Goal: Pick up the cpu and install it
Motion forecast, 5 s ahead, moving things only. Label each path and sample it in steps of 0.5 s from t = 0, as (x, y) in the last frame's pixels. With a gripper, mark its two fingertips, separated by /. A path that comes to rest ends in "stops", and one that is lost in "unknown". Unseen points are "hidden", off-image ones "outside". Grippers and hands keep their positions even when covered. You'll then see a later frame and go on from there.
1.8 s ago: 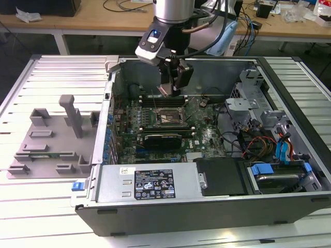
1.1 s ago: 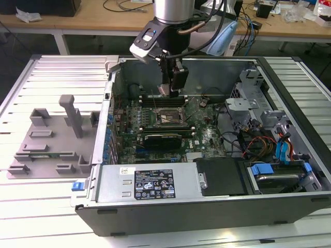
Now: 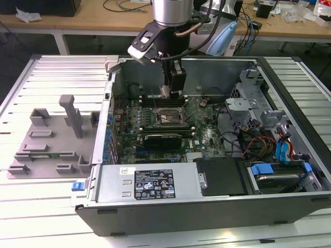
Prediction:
square silver CPU: (170, 91) (171, 93) (170, 94) (169, 95) (168, 96) (167, 96) (167, 97) stops
gripper: (174, 99)/(169, 88) (175, 100)/(170, 89) (174, 102)/(170, 92) (171, 102)/(167, 91) (169, 103)/(166, 92) (169, 104)/(166, 93) (169, 104)/(165, 93) (169, 104)/(165, 93) (168, 105)/(165, 94) stops

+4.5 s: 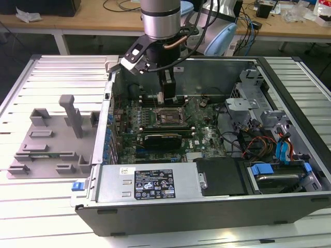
square silver CPU: (167, 97) (167, 99) (167, 100) (167, 102) (167, 104) (167, 106) (168, 108) (168, 110) (169, 111) stops
gripper: (168, 105)/(166, 94) (168, 107)/(166, 96) (167, 109)/(165, 98) (167, 110)/(165, 99) (167, 110)/(165, 100) (167, 112)/(165, 101) (166, 114)/(164, 104) (169, 116)/(167, 106) (170, 118)/(167, 107) (170, 119)/(168, 108) (171, 120)/(169, 109)

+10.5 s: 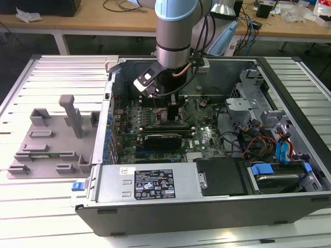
gripper: (171, 120)/(169, 108) (171, 120)/(169, 108) (171, 119)/(170, 110) (170, 115)/(170, 114) stops

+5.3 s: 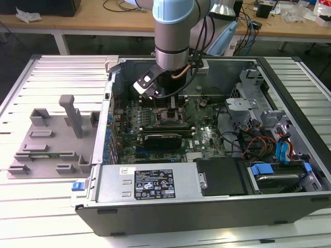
gripper: (171, 116)/(171, 116) (171, 112)/(171, 112) (169, 112)/(169, 112) (169, 112)/(169, 112) (169, 111)/(169, 111) (169, 111)/(169, 111) (169, 111)/(169, 111) (169, 110)/(169, 109) (169, 108)/(169, 108) stops

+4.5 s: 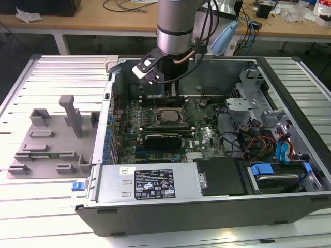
gripper: (170, 106)/(170, 106) (170, 105)/(170, 105) (170, 104)/(170, 104) (170, 103)/(170, 103) (170, 103)/(170, 103) (170, 101)/(170, 101) (170, 100)/(170, 100) (171, 100)/(171, 100) (172, 100)/(172, 100) (174, 100)/(174, 100) (177, 100)/(177, 100)

